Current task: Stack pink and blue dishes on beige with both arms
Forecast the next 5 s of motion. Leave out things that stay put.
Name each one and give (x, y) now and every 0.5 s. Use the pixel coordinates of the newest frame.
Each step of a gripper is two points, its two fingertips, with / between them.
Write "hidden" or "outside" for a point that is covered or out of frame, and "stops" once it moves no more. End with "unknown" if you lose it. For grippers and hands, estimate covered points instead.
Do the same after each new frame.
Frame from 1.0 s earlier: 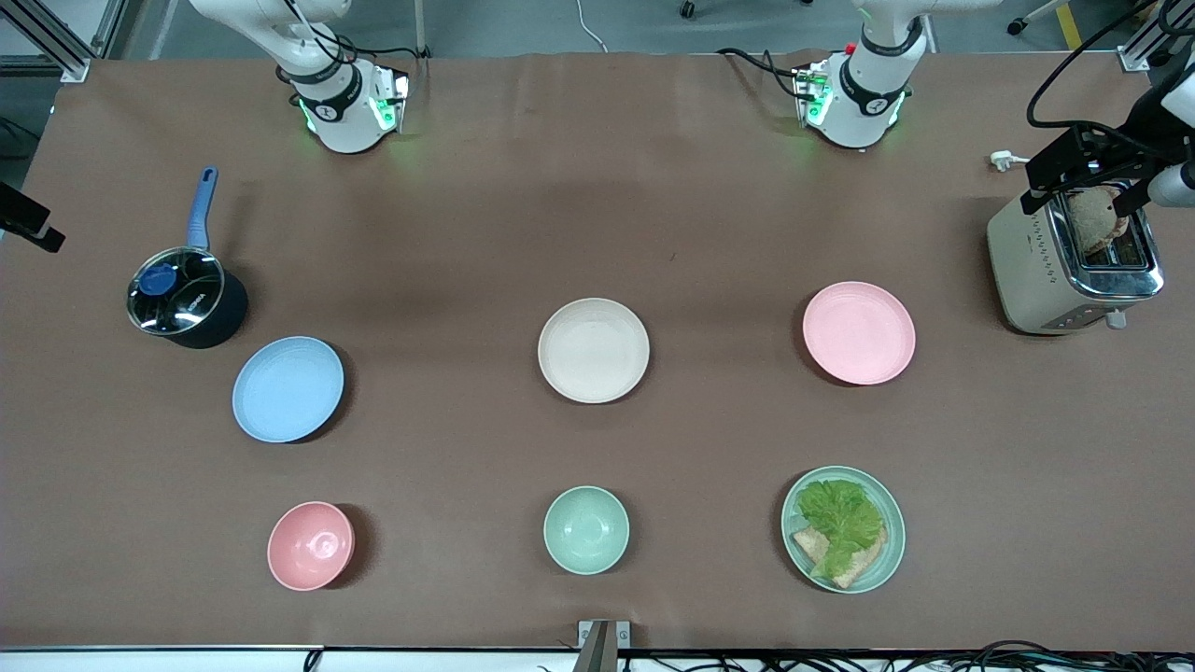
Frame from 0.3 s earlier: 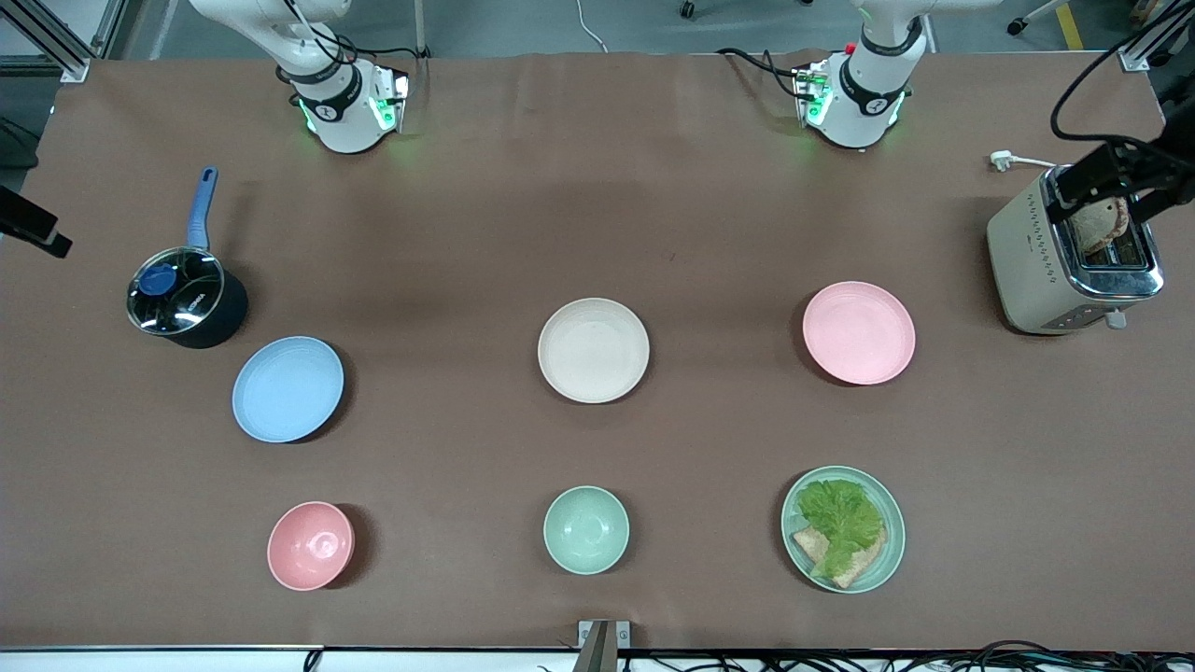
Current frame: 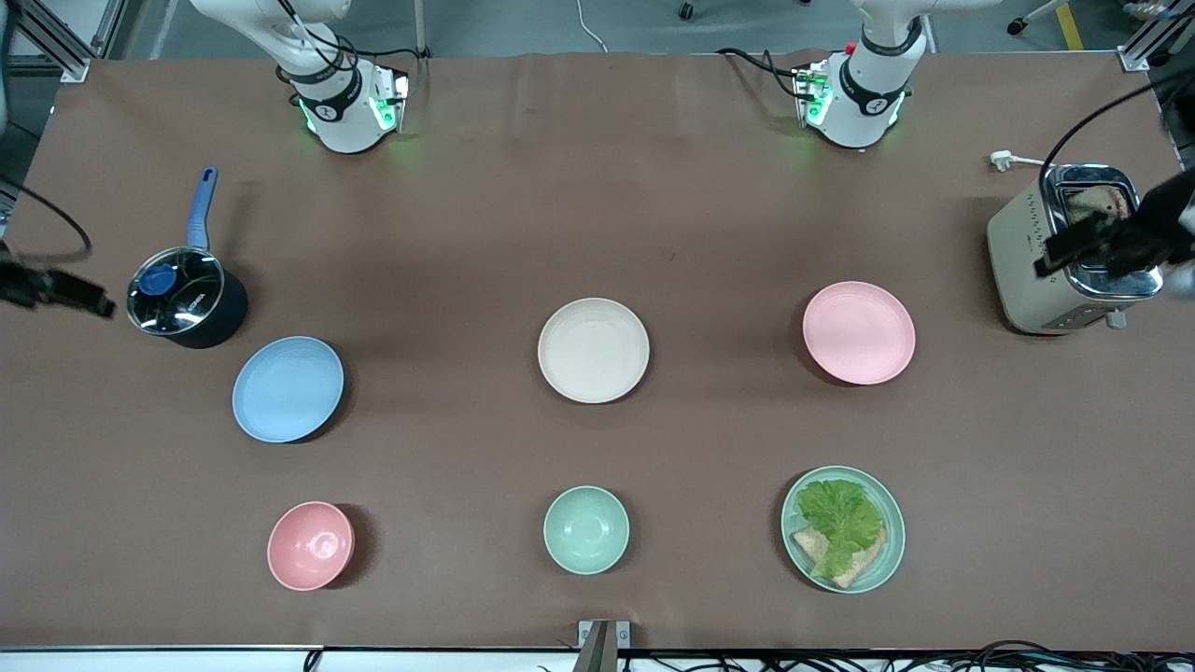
pink plate: (859, 332) (859, 332) (859, 332) (858, 334) (832, 336) (750, 335) (638, 335) (594, 349) stops
blue plate: (288, 388) (288, 388) (288, 388) (289, 389) (265, 391) (275, 378) (346, 351) (461, 343) (510, 340) (560, 340) (585, 343)
robot's left gripper: (1039, 272)/(1104, 274) (950, 332)/(998, 342) (906, 338)/(945, 346) (901, 336)/(915, 338) (898, 345)/(900, 345) (795, 332)/(797, 333) (688, 331)/(690, 331) (645, 337)/(649, 336) (651, 354)/(686, 352) (807, 356)/(871, 351) (961, 310)/(1037, 310)
robot's right gripper: (40, 304)/(110, 313) (134, 379)/(181, 380) (209, 393)/(245, 391) (243, 383)/(260, 383) (226, 389)/(228, 389) (188, 377)/(191, 377) (281, 337)/(284, 337) (395, 336)/(398, 336) (451, 336)/(454, 336) (508, 334)/(511, 334) (536, 335)/(538, 335)

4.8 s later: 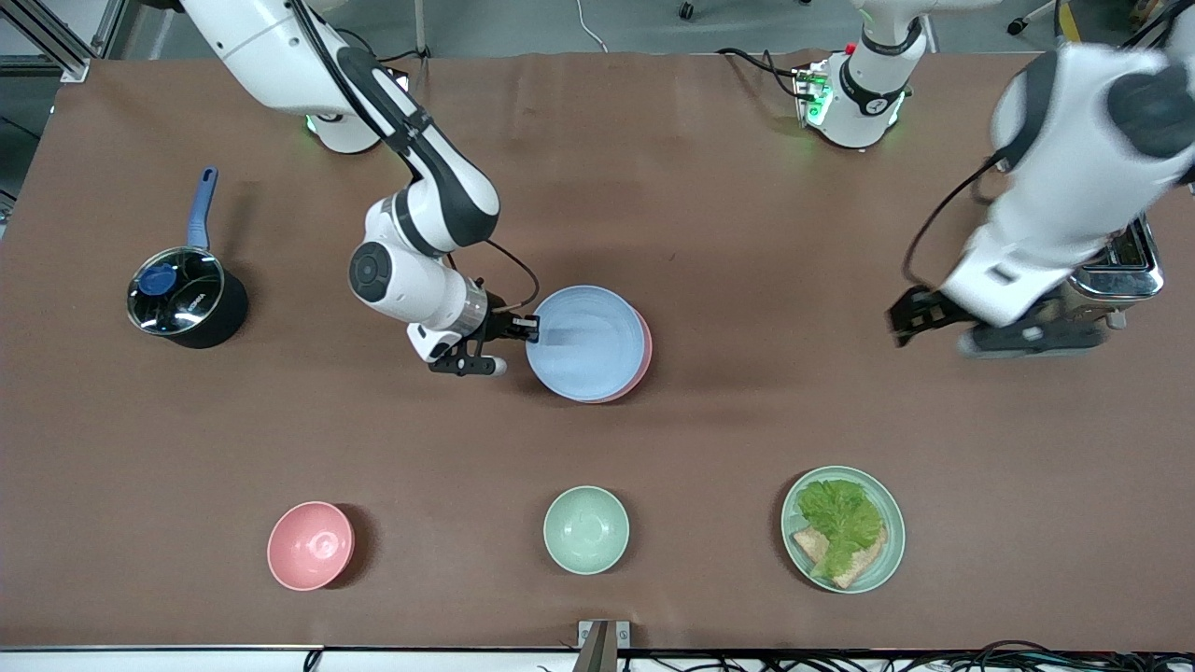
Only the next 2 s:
robot's left gripper: (905, 339)/(975, 337) (1041, 256)/(1125, 256) (1085, 210)/(1174, 210) (1088, 224)/(1174, 221) (1082, 222)/(1168, 219)
robot's right gripper: (532, 336)/(535, 336) (536, 330)/(541, 330) (511, 328)/(548, 329) (286, 297)/(348, 306) (30, 266)/(104, 278)

